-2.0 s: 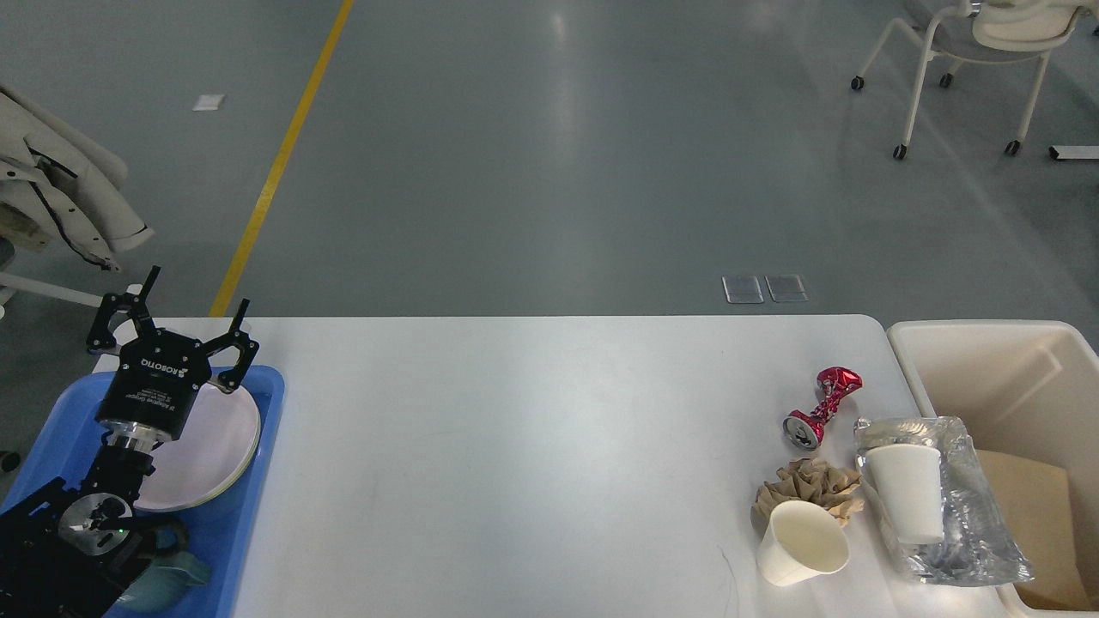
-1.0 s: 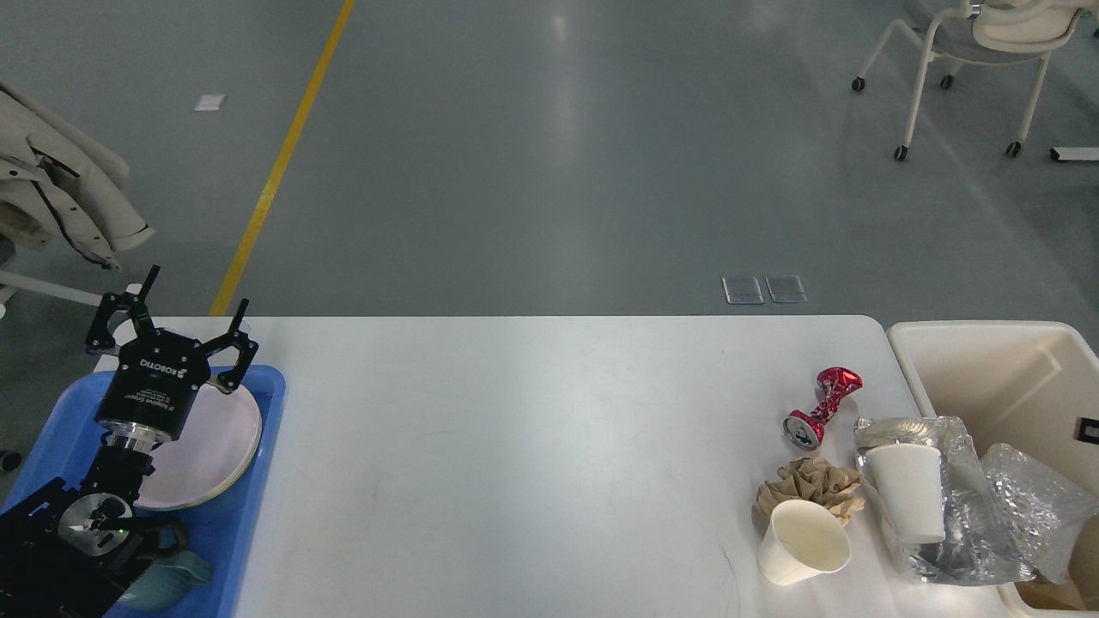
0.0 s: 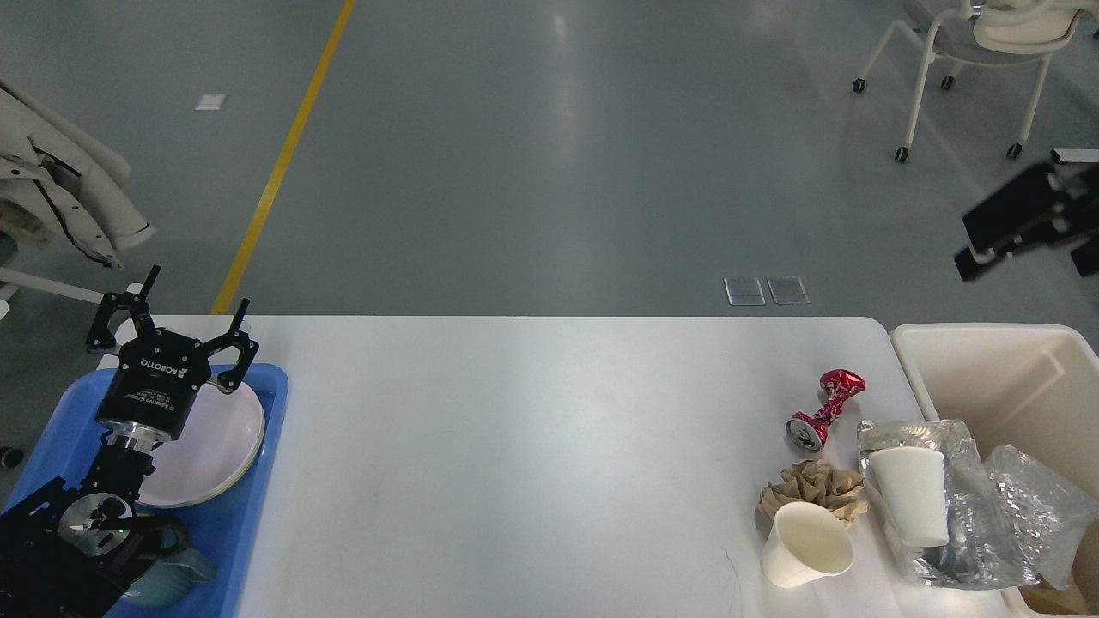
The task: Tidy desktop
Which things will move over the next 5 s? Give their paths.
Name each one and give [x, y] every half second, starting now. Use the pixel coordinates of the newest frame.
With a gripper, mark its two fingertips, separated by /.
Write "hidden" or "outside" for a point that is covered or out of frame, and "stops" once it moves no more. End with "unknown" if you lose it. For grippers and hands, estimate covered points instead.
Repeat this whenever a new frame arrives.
crumpled foil sheet: [1037, 512] [1037, 512] [1037, 512] [1037, 512] [1037, 512] [1037, 512] [1037, 512] [1037, 513] [1028, 510] [999, 480] [975, 467]
aluminium foil tray: [944, 505] [944, 505] [937, 503] [929, 489] [954, 407] [1037, 139] [1080, 276] [1085, 461] [1040, 503] [1018, 508] hidden
white paper cup: [912, 494] [910, 493] [905, 492] [901, 481] [924, 413] [1030, 103] [1074, 285] [1080, 481] [1015, 516] [986, 513] hidden
robot's right gripper: [983, 313]/[1091, 306] [981, 466]/[1066, 477] [970, 497]/[997, 501] [958, 496]/[958, 496] [1022, 396]/[1022, 396] outside outside outside [1079, 465]/outside [948, 419]/[1042, 431] [873, 205]/[977, 206]

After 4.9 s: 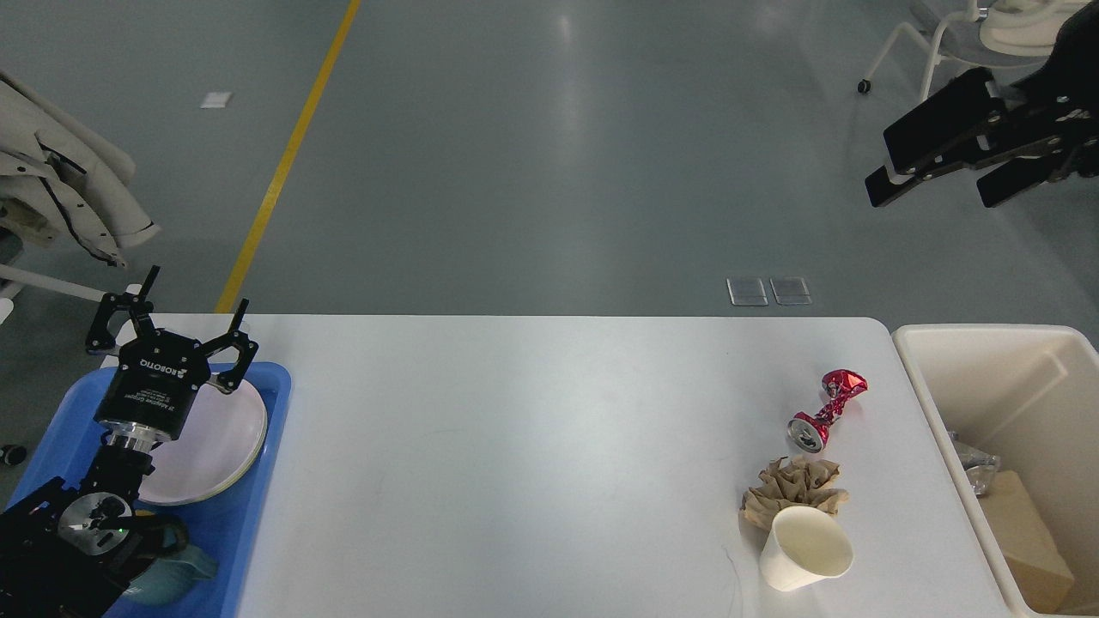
white paper cup: [804, 548] [804, 548] [804, 548] [804, 548] [819, 549] [881, 413] [1009, 343] [1081, 352] [1040, 453] [968, 484] hidden
robot's right gripper: [865, 184]/[969, 183] [859, 381]/[947, 386] [839, 504]/[920, 512] [831, 542]/[897, 548] [845, 537]/[845, 537] [917, 404]/[917, 404] [1063, 164]/[1063, 164] outside [1042, 443]/outside [1035, 322]/outside [916, 197]/[1027, 183]

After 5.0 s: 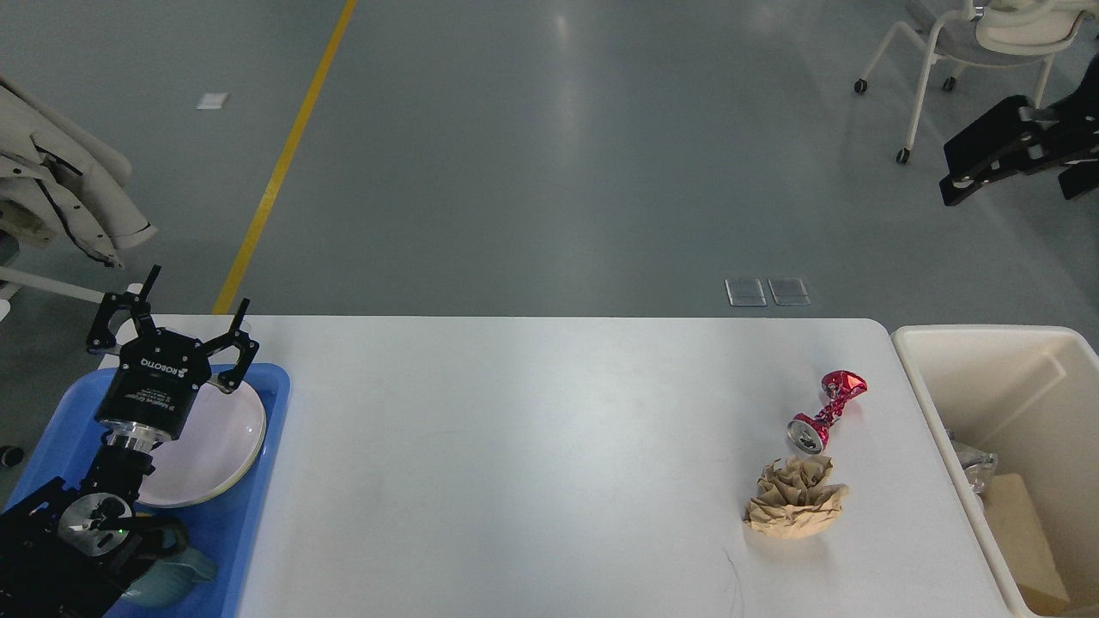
crumpled brown paper: [793, 498] [793, 498] [793, 498] [786, 502] [800, 497] [896, 331] [1041, 287] [1063, 376] [1047, 486] [1027, 503] [1025, 517]
robot's right gripper: [919, 197]/[1030, 183] [835, 403]/[919, 401] [802, 465]/[875, 472] [756, 473]/[823, 488] [802, 474]/[802, 474] [893, 320]/[893, 320] [1063, 219]/[1063, 219] outside [1028, 455]/outside [1017, 382]/outside [845, 176]/[947, 169]

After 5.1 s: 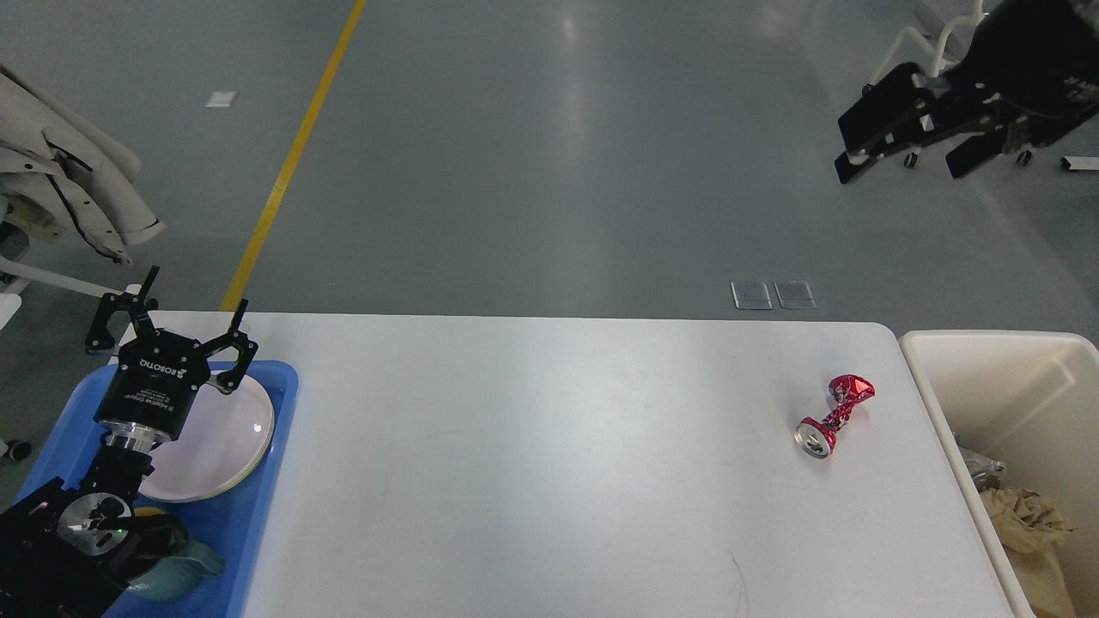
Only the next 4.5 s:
crushed red can: [835, 415] [826, 410] [826, 410] [826, 410] [826, 410] [830, 409] [961, 244] [1081, 230] [1031, 472] [976, 475]
robot's right gripper: [838, 160]/[941, 152] [834, 233]/[924, 233] [822, 369]/[889, 387] [811, 378]/[873, 400] [832, 401]/[834, 402] [832, 386]/[832, 386] [985, 144]/[985, 144] outside [1011, 451]/[1093, 472] [1011, 428]/[1093, 450]

